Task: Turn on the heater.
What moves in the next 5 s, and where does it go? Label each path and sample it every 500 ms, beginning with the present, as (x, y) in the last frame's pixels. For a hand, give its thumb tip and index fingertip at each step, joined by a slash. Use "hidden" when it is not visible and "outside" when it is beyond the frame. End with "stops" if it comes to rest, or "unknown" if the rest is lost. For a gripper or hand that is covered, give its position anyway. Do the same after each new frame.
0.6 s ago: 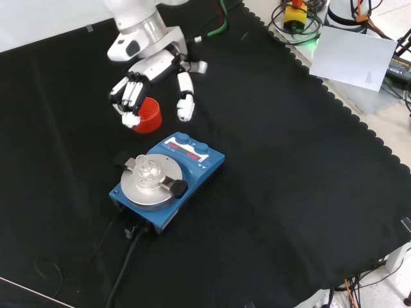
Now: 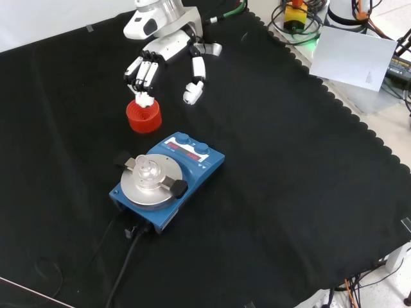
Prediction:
white five-fingered robot hand: (189, 101)/(146, 104) (198, 96)/(165, 103) (208, 91)/(184, 103) (214, 90)/(196, 106) (215, 94)/(196, 117) (217, 98)/(194, 127) (220, 100)/(198, 129) (220, 103)/(198, 133) (217, 103)/(197, 133) (215, 108)/(196, 139) (217, 112)/(198, 143)

